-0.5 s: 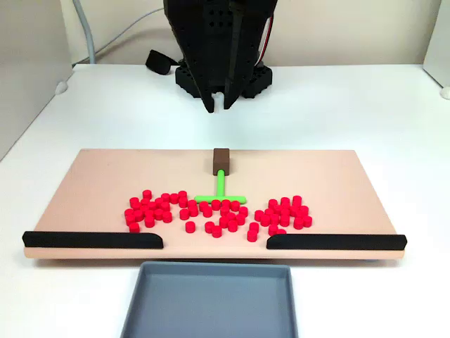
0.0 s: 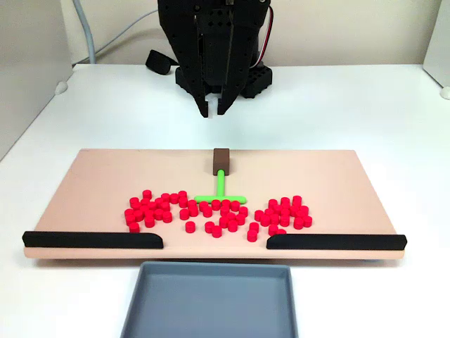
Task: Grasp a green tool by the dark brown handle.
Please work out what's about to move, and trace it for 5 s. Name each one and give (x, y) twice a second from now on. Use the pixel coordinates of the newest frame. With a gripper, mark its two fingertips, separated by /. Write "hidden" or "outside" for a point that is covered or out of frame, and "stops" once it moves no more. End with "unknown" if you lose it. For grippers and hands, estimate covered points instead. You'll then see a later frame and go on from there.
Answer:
gripper: (211, 118)/(211, 118) (211, 117)/(211, 117) (211, 115)/(212, 115) (214, 111)/(214, 111) (208, 112)/(209, 112) (212, 134)/(212, 134) (220, 134)/(221, 134) (215, 137)/(232, 137) (209, 142)/(229, 142) (208, 151)/(231, 151) (208, 159)/(233, 159)

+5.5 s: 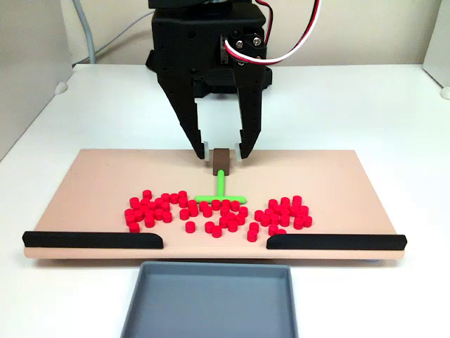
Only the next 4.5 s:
green T-shaped tool with brown handle: (221, 177) (221, 177) (221, 177) (220, 177) (219, 177) (218, 168) (217, 145) (215, 126) (208, 124) (211, 119)
gripper: (208, 162)/(233, 162) (207, 165)/(230, 165) (207, 165)/(225, 165) (210, 164)/(225, 165) (210, 164)/(221, 164) (212, 156)/(223, 156) (208, 113)/(219, 113) (205, 110)/(217, 110) (198, 108)/(210, 108) (207, 101)/(219, 102)

